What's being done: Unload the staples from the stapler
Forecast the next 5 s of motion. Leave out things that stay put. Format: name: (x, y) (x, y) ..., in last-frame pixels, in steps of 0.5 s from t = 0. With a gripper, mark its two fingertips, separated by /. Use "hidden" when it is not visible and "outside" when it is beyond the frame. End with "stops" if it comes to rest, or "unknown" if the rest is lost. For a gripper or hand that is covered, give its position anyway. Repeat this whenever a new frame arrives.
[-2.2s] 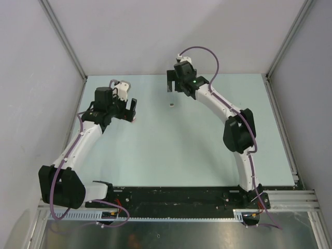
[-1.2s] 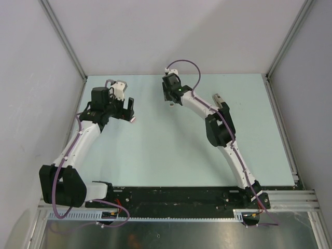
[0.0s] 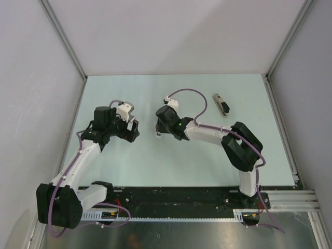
light blue stapler: (158, 131) (149, 132) (144, 131) (140, 133) (138, 136) (137, 138) (136, 140) (135, 140) (136, 138) (136, 136) (136, 134)
robot's left gripper: (125, 125)/(139, 133) (133, 134)/(144, 143) (136, 135)/(146, 146) (138, 138)/(143, 144) (131, 144)/(133, 147) (129, 145)/(130, 147) (125, 144)/(125, 145) (120, 142)/(120, 143) (122, 141)/(123, 142) (124, 141)/(125, 142) (125, 140)/(126, 141)
robot's right gripper: (158, 126)/(162, 127) (151, 126)/(155, 128) (144, 130)/(148, 132) (140, 132)/(144, 134) (136, 139)/(139, 140) (136, 143)/(139, 144) (139, 147)/(142, 147) (151, 147)/(151, 147) (139, 149)/(147, 147) (136, 146)/(142, 144) (134, 146)/(141, 145)

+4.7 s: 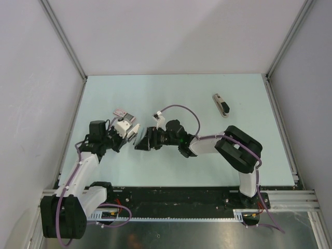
light blue stapler: (136, 135) (136, 134) (136, 135) (138, 137) (138, 140) (137, 138) (138, 144) (131, 151) (129, 152) stops
robot's left gripper: (125, 140)/(126, 141) (126, 141)/(126, 141) (125, 141)/(126, 141) (122, 140)/(123, 141) (121, 140)/(122, 141) (127, 137)/(134, 147) (109, 109)/(125, 117) (107, 112)/(123, 118) (106, 114)/(122, 118) (134, 121)/(147, 131) (145, 130)/(156, 142)
robot's right gripper: (135, 147)/(142, 146) (132, 143)/(140, 142) (133, 142)/(135, 142) (135, 149)/(138, 148) (137, 155)/(140, 152) (135, 146)/(139, 144) (141, 152)/(145, 150) (132, 157)/(142, 150) (135, 155)/(148, 148) (187, 97)/(203, 97) (216, 101)/(232, 102)

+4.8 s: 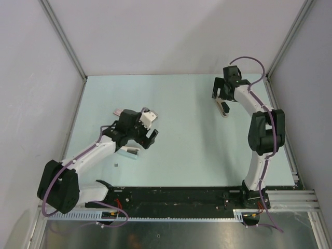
beige and black stapler: (222, 105) (222, 105) (217, 108) (201, 115) (180, 121) (171, 125) (170, 123) (170, 121) (170, 120) (173, 121) (177, 121)
robot's left gripper: (142, 130)/(154, 141) (144, 137)/(154, 149) (142, 142)/(151, 154) (137, 146)/(146, 159) (149, 133)/(159, 146) (157, 136)/(165, 147) (159, 131)/(166, 140) (161, 134)/(162, 135) (162, 133)/(162, 133) (159, 128)/(160, 129) (159, 122)/(159, 123)
robot's right gripper: (216, 98)/(232, 100) (216, 105)/(231, 106) (217, 107)/(222, 107) (202, 116)/(206, 116) (174, 125)/(178, 126) (169, 128)/(173, 130) (165, 126)/(168, 127) (165, 126)/(168, 128) (165, 127)/(169, 128) (170, 130)/(174, 131) (176, 133)/(180, 132)

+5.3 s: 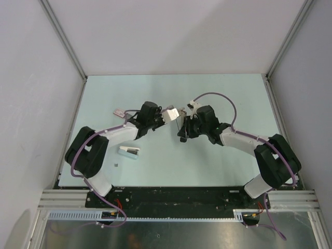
beige and black stapler: (179, 121) (183, 126) (183, 126) (187, 118) (195, 107) (197, 110) (194, 112) (194, 112) hidden hidden hidden
robot's left gripper: (160, 118)/(160, 119) (161, 116)/(161, 117) (161, 115)/(161, 115) (172, 124)/(173, 127) (158, 117)/(164, 125) (131, 111)/(139, 117) (121, 112)/(130, 116) (113, 111)/(122, 113) (113, 108)/(122, 108) stops
robot's right gripper: (179, 134)/(183, 133) (183, 140)/(187, 139) (185, 141)/(189, 140) (183, 123)/(186, 123) (195, 107)/(199, 108) (194, 111)/(198, 110) (187, 107)/(202, 106) (163, 96)/(180, 93) (167, 112)/(184, 108) (169, 115)/(186, 112) (168, 117)/(184, 115)

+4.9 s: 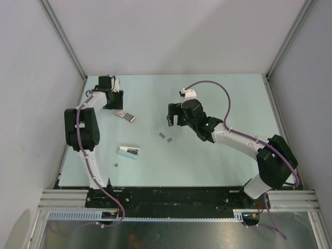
red and white staple box: (125, 115) (125, 115) (125, 115) (131, 122) (136, 130) (142, 140) (148, 149) (152, 151) stops
robot's left gripper: (112, 108)/(122, 109) (114, 109)/(123, 109) (116, 110)/(124, 109) (123, 116)/(132, 116) (130, 123)/(138, 125) (134, 132)/(143, 134) (141, 140)/(149, 143) (145, 141)/(156, 145) (127, 115)/(140, 117) (122, 120)/(136, 122) (122, 118)/(135, 120)
robot's right gripper: (168, 117)/(184, 114) (167, 119)/(183, 116) (166, 119)/(181, 116) (167, 119)/(182, 116) (168, 120)/(183, 117) (169, 121)/(184, 118) (170, 121)/(185, 118) (171, 120)/(186, 118) (160, 129)/(174, 124) (141, 140)/(152, 135) (138, 138)/(145, 135)

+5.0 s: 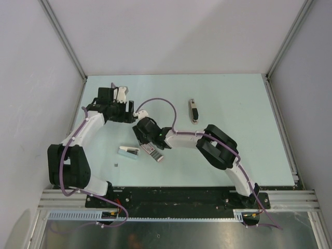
red and white staple box: (152, 151) (153, 152) (157, 156) (163, 159) (171, 162) (176, 161) (182, 160) stops
robot's left gripper: (122, 118)/(135, 120) (121, 119)/(134, 121) (121, 119)/(134, 120) (120, 118)/(134, 120) (120, 118)/(133, 120) (120, 119)/(134, 120) (126, 121)/(139, 124) (134, 119)/(148, 126) (154, 122)/(163, 135) (162, 122)/(161, 138) (165, 132)/(160, 142)
robot's right gripper: (139, 139)/(145, 135) (141, 140)/(147, 137) (144, 149)/(150, 145) (150, 156)/(155, 151) (156, 161)/(161, 156) (162, 161)/(167, 156) (168, 160)/(173, 154) (166, 136)/(180, 129) (187, 123)/(199, 122) (198, 119)/(207, 120) (197, 119)/(205, 119)

